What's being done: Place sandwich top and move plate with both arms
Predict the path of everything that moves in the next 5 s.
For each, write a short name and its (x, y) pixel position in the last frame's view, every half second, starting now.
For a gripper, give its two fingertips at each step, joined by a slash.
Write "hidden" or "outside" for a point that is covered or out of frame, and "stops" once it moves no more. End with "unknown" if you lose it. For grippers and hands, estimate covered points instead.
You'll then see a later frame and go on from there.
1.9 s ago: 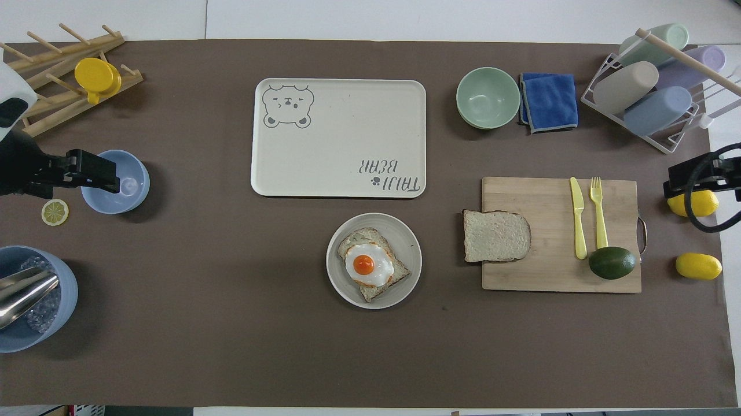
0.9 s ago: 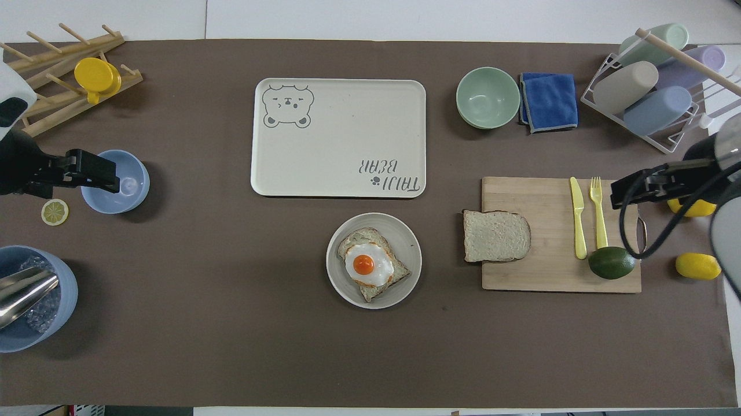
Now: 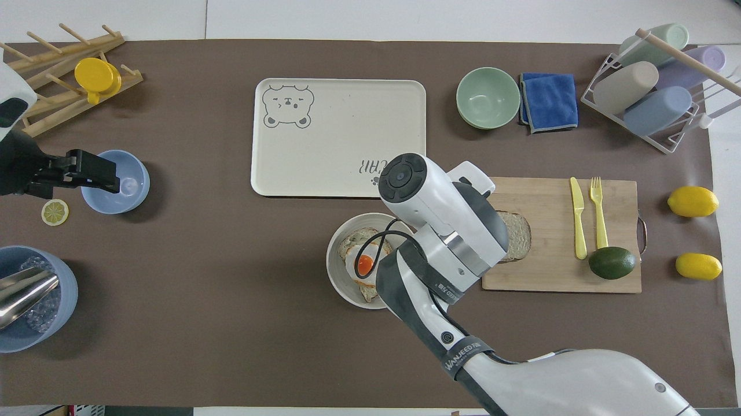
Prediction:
plain bread slice: (497, 236) (497, 236) (497, 236) (498, 236) (499, 236) (452, 238) (406, 245) (380, 250) stops
robot's left gripper: (111, 183)/(47, 190) (111, 183)/(47, 190) (111, 183)/(47, 190) (111, 183)/(47, 190) (111, 183)/(47, 190) (111, 183)/(47, 190) (111, 183)/(47, 190) (111, 183)/(47, 190) (111, 183)/(47, 190) (112, 183)/(48, 190) (144, 206)/(83, 210)
robot's right gripper: (492, 235)/(450, 235) (483, 242)/(448, 242) (485, 248)/(451, 248) (485, 247)/(463, 248) (476, 249)/(470, 249) (446, 251)/(442, 251) (381, 262)/(377, 263) (365, 269)/(361, 270) (368, 264)/(331, 269) (493, 213)/(438, 216) (677, 206)/(608, 210)

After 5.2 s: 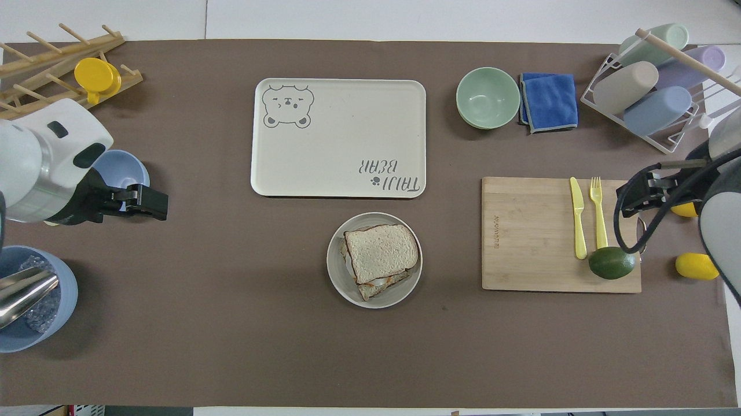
plain bread slice: (381, 252) (381, 252) (381, 252) (381, 252) (381, 252) (380, 252) (380, 252) (375, 244) (346, 192) (330, 145) (342, 139)
round white plate: (374, 260) (374, 260) (374, 260) (374, 260) (374, 260) (374, 260) (373, 260) (369, 253) (342, 204) (325, 158) (336, 149)
bread slice with fried egg: (373, 265) (373, 265) (373, 265) (373, 265) (373, 265) (373, 265) (372, 264) (368, 257) (343, 209) (326, 162) (335, 154)
robot's left gripper: (173, 213)/(115, 217) (272, 223)/(224, 232) (327, 233)/(287, 238) (333, 239)/(296, 243) (342, 250)/(306, 252) (338, 257)/(315, 258) (333, 259)/(328, 260) (332, 258)/(328, 258) (296, 209)/(294, 210) (273, 152)/(271, 153) (291, 147)/(290, 147)
robot's right gripper: (703, 207)/(634, 209) (717, 209)/(648, 210) (725, 209)/(657, 209) (726, 207)/(658, 206) (726, 208)/(658, 207) (732, 202)/(664, 200) stops

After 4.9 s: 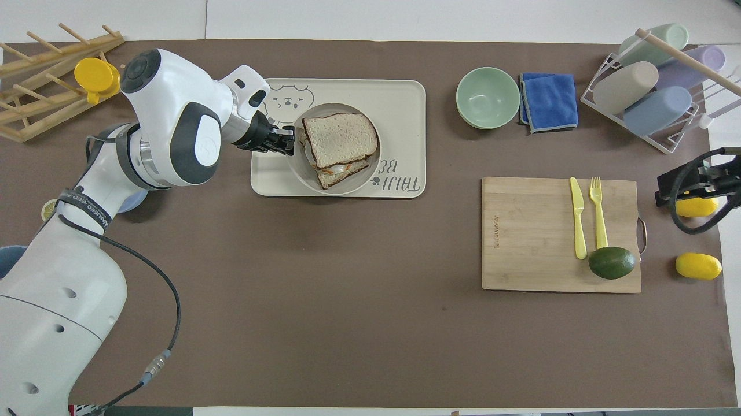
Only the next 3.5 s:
robot's left gripper: (289, 147)/(288, 147) (299, 148)/(297, 148) (300, 146)/(297, 147) (308, 140)/(276, 145) (256, 126)/(218, 132) (177, 130)/(129, 136) (99, 160)/(38, 167) (83, 209)/(14, 216)

